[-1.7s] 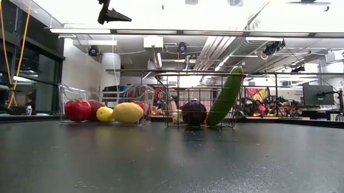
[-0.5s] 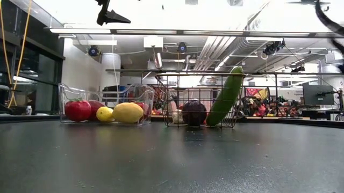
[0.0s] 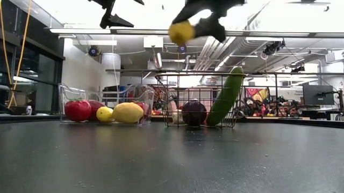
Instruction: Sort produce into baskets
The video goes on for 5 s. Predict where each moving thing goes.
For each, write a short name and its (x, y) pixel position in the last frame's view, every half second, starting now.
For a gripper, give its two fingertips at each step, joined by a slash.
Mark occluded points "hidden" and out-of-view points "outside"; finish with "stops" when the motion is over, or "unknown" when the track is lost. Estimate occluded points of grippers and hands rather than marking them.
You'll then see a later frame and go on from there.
bright yellow lemon: (181, 32) (140, 43) (128, 63) (122, 86) (117, 109) (116, 114) stops
dark red apple: hidden hidden hidden hidden hidden hidden hidden hidden hidden (25, 17) (104, 41)
robot's left gripper: (134, 26)/(144, 6) outside outside outside (88, 30)/outside outside outside outside outside (47, 29)/(36, 18) (103, 47)/(111, 45)
robot's right gripper: (177, 28)/(183, 41) (136, 33)/(142, 41) (118, 51)/(126, 59) (118, 39)/(129, 57) (148, 13)/(155, 26) (173, 21)/(180, 30) (176, 23)/(183, 32) (176, 23)/(183, 32) (178, 24)/(184, 33) (183, 17)/(190, 25) (185, 13)/(192, 23)

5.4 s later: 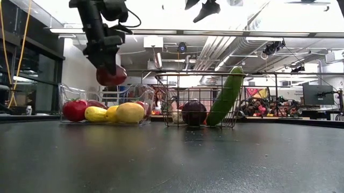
dark red apple: (111, 76) (113, 72) (114, 74) (116, 87) (117, 105) stops
robot's left gripper: (104, 75)/(112, 75) (105, 72)/(114, 72) (108, 72)/(116, 71) (108, 71)/(115, 72) (116, 63)/(123, 58) (151, 21)/(156, 6) (152, 21)/(157, 5) (152, 21)/(157, 5) (154, 16)/outside outside outside
robot's right gripper: (186, 12)/(193, 23) (190, 12)/(198, 22) (190, 13)/(198, 22) (191, 13)/(198, 22) (209, 18)/(214, 26) (271, 24)/(279, 38) outside outside outside outside (341, 31)/(317, 38)

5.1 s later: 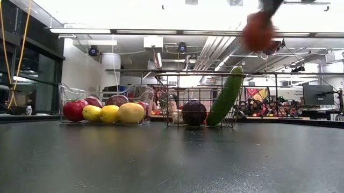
orange: (258, 33) (193, 44) (128, 55) (121, 66) (99, 94) (101, 95) stops
robot's left gripper: outside outside outside outside outside outside outside (99, 11)/(99, 11) (97, 9)/(97, 9) (96, 9)/(96, 9) (91, 18)/(91, 18)
robot's right gripper: (270, 32)/(265, 34) (135, 31)/(145, 42) (125, 48)/(136, 62) (127, 50)/(138, 63) (128, 50)/(142, 65) (157, 32)/(166, 44) (206, 21)/(215, 33) (252, 11)/(261, 32) (269, 32)/(270, 38) (255, 43)/(255, 43) (264, 43)/(264, 43)

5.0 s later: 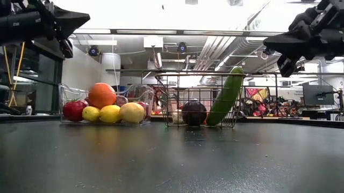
robot's left gripper: (91, 18)/(91, 18) (89, 32)/(89, 32) (89, 47)/(89, 47) (88, 48)/(88, 48) (88, 47)/(88, 47) (88, 47)/(88, 47) (88, 47)/(88, 47) (88, 47)/(88, 47) (82, 43)/(82, 43) stops
robot's right gripper: (264, 43)/(264, 43) (271, 84)/(271, 84) (272, 71)/(272, 71) (273, 36)/(273, 36) (273, 42)/(273, 42) (273, 49)/(273, 49) stops

